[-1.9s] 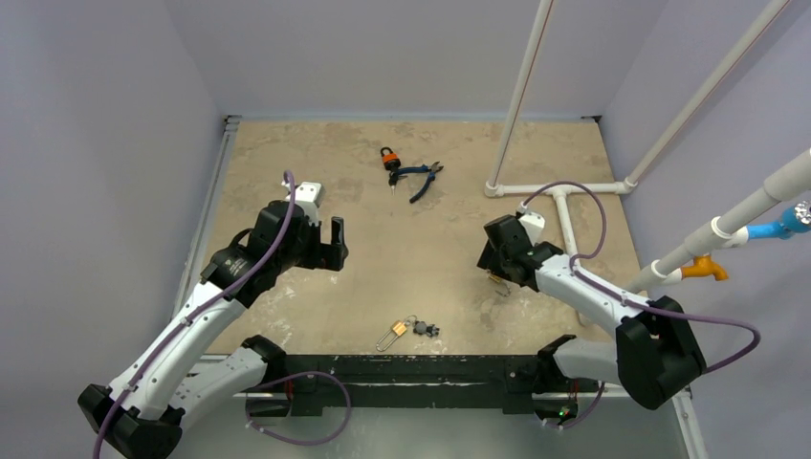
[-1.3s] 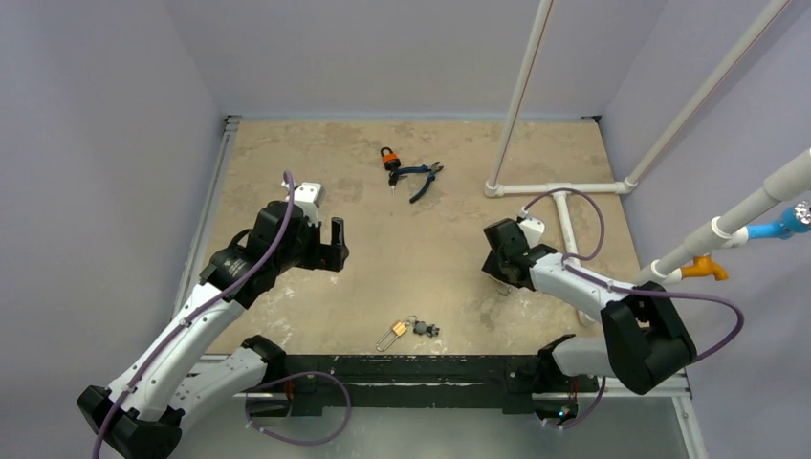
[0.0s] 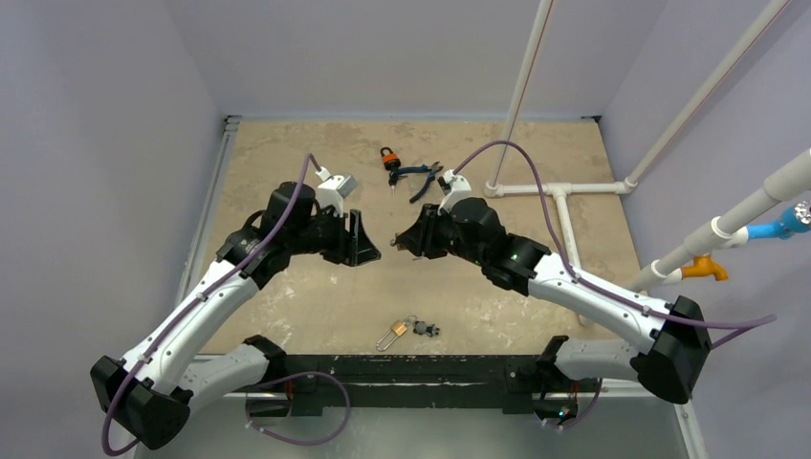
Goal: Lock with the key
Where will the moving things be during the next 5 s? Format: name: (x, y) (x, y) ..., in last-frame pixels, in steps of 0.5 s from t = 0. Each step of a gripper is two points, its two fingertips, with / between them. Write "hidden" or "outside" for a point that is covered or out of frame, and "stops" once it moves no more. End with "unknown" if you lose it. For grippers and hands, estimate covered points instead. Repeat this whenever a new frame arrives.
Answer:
large brass padlock: (409, 249) (392, 240) (376, 233) (372, 231) (370, 232) (364, 243) (360, 275) (360, 279) (365, 269) (370, 255) (374, 229)
small silver key: (394, 241) (378, 229) (363, 219) (360, 217) (358, 218) (356, 223) hidden hidden hidden hidden (385, 212)
robot's left gripper: (364, 249)/(379, 254) (364, 238)/(376, 240) (371, 248)/(384, 250) (369, 244)/(378, 245) (376, 244)/(377, 244) (363, 256)/(365, 257) (356, 296)/(357, 298) (359, 298)/(360, 300) (361, 294)/(362, 296) (355, 271)/(362, 279) (343, 240)/(359, 251)
robot's right gripper: (401, 238)/(409, 236) (378, 226)/(385, 227) (371, 218)/(378, 221) (368, 216)/(374, 219) (367, 216)/(373, 219) (368, 214)/(394, 221) (370, 257)/(384, 229) (367, 280)/(374, 254) (360, 264)/(370, 252) (370, 247)/(372, 246) (381, 219)/(383, 220)

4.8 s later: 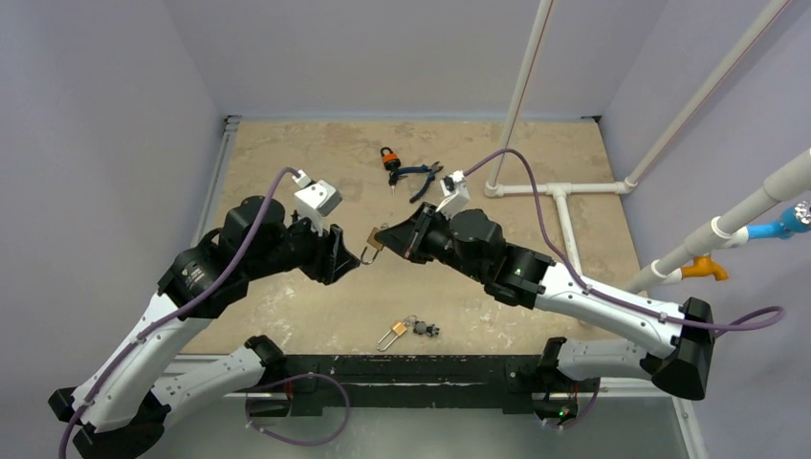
large brass padlock: (373, 246) (374, 216) (374, 212) (369, 241) (366, 273) (372, 279) (374, 278) (373, 277) (367, 278) (367, 266) (365, 265)
small silver key: (383, 228) (388, 199) (390, 194) (389, 230) (389, 268) (396, 275) hidden hidden hidden hidden hidden
robot's left gripper: (343, 248)/(359, 261) (355, 227)/(368, 238) (365, 218)/(368, 221) (361, 228)/(363, 230) (350, 272)/(350, 274) (356, 275)/(356, 278) (359, 272)/(359, 274) (360, 271)/(361, 274) (337, 230)/(348, 244) (350, 246)/(359, 259) (311, 210)/(328, 225)
robot's right gripper: (379, 234)/(381, 234) (382, 204)/(383, 205) (383, 201)/(384, 202) (377, 214)/(402, 205) (389, 285)/(389, 231) (386, 296)/(381, 265) (382, 290)/(379, 276) (379, 284)/(378, 278) (375, 285)/(375, 280) (375, 272)/(374, 267) (372, 272)/(372, 267)

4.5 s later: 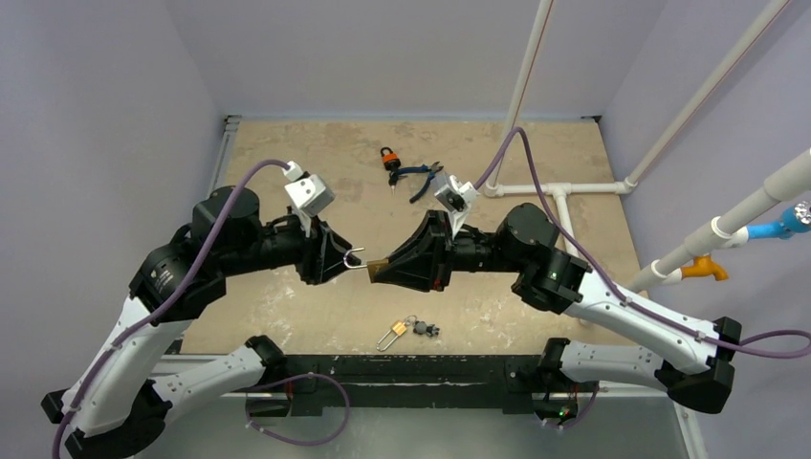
large brass padlock: (367, 266) (365, 265) (365, 264) (365, 264) (382, 251) (389, 255) (396, 255) (401, 253) (402, 251) (403, 245) (402, 240)
robot's left gripper: (350, 246)/(359, 259) (310, 210)/(328, 225) (338, 223)/(349, 239) (355, 251)/(359, 259) (335, 248)/(344, 269) (365, 250)/(367, 265) (380, 247)/(381, 255) (383, 251)/(383, 255) (383, 250)/(383, 252) (388, 245)/(388, 247) (392, 235)/(392, 237)
robot's right gripper: (375, 272)/(374, 267) (372, 272)/(372, 267) (369, 271)/(369, 266) (369, 264)/(370, 260) (390, 245)/(391, 241) (396, 257)/(396, 252) (400, 254)/(400, 248) (406, 252)/(407, 247) (406, 251)/(406, 246) (400, 249)/(400, 244) (399, 243)/(399, 238)

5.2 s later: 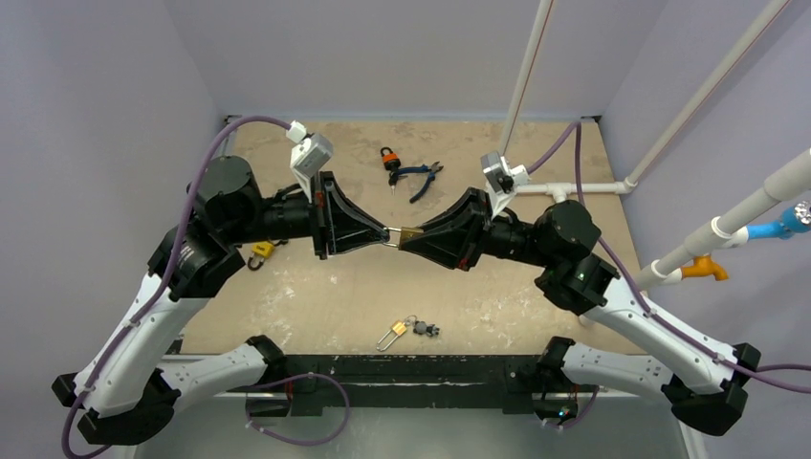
large brass padlock: (402, 237) (389, 238) (380, 232) (379, 233) (383, 243) (388, 255) (391, 258) (388, 258) (384, 257) stops
robot's left gripper: (393, 233)/(394, 235) (384, 231)/(386, 233) (372, 226)/(374, 228) (375, 233)/(377, 234) (375, 241)/(377, 243) (359, 259)/(365, 271) (369, 254)/(375, 270) (382, 254)/(383, 256) (368, 254)/(369, 256) (370, 245)/(371, 246) (366, 244)/(368, 249)
robot's right gripper: (396, 242)/(396, 237) (385, 245)/(386, 241) (375, 233)/(377, 230) (375, 237)/(377, 234) (378, 247)/(380, 243) (392, 256)/(392, 251) (394, 260)/(394, 255) (393, 261)/(393, 256) (399, 269)/(395, 242) (384, 248)/(384, 242) (386, 249)/(386, 245)

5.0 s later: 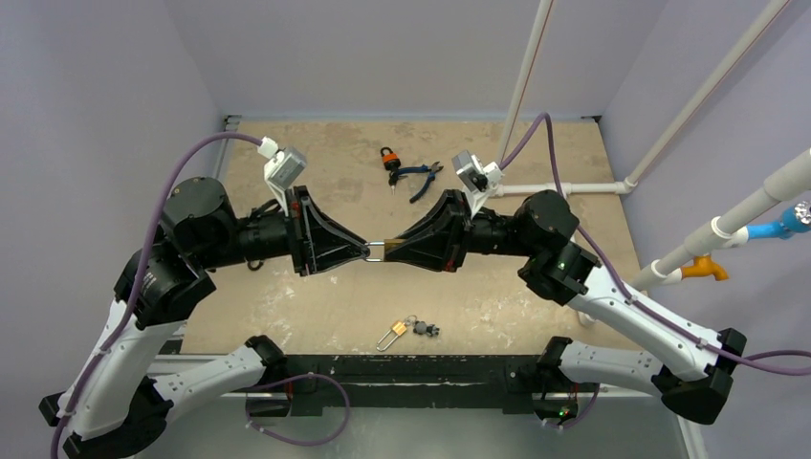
large brass padlock: (385, 251) (385, 250) (384, 245) (383, 238) (381, 229) (381, 221) (382, 210) (377, 196) (364, 181) (371, 245) (388, 250)
robot's left gripper: (366, 243)/(368, 248) (368, 247)/(369, 249) (370, 244)/(371, 246) (376, 241)/(377, 243) (373, 228)/(375, 229) (377, 222)/(379, 223) (378, 210)/(380, 211) (376, 197)/(378, 199) (365, 182)/(367, 183) (362, 244)/(370, 251) (376, 249)/(379, 253)
robot's right gripper: (386, 249)/(386, 245) (386, 248)/(386, 244) (384, 247)/(383, 243) (384, 243)/(384, 239) (377, 230)/(379, 227) (376, 224)/(379, 221) (373, 214)/(376, 211) (367, 201)/(370, 197) (352, 182)/(355, 180) (369, 246)/(370, 243) (385, 248)/(385, 245)

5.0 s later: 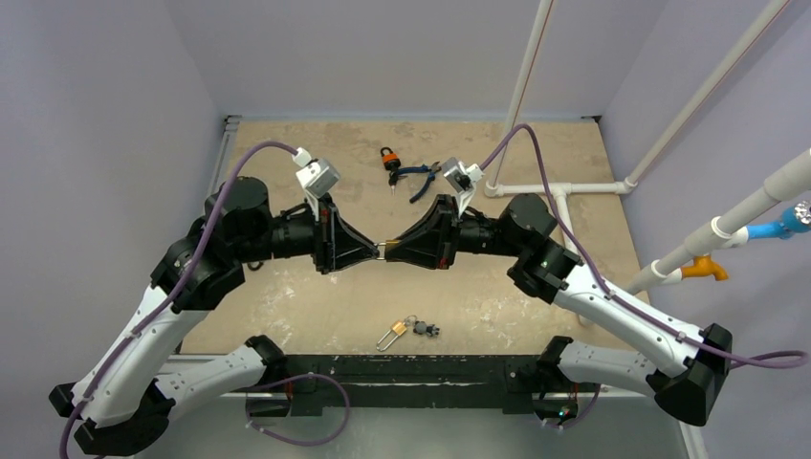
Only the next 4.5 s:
large brass padlock: (389, 250) (387, 247) (385, 243) (383, 240) (378, 237) (373, 235) (384, 231) (436, 237) (444, 246) (447, 250)
small silver key: hidden hidden hidden (402, 237) (405, 232) (407, 227) (414, 216) hidden hidden hidden
robot's left gripper: (376, 249)/(379, 252) (378, 244)/(379, 245) (366, 238)/(367, 239) (370, 237)/(372, 238) (371, 236)/(372, 237) (364, 231)/(365, 232) (370, 221)/(372, 221) (433, 232)/(435, 232) (448, 236)/(461, 235) (417, 208)/(445, 208)
robot's right gripper: (386, 248)/(386, 245) (387, 246)/(389, 232) (400, 244)/(405, 227) (400, 240)/(401, 229) (400, 240)/(400, 238) (409, 233)/(409, 232) (434, 212)/(435, 211) (471, 236)/(473, 236) (467, 237)/(480, 239) (455, 228)/(492, 233)

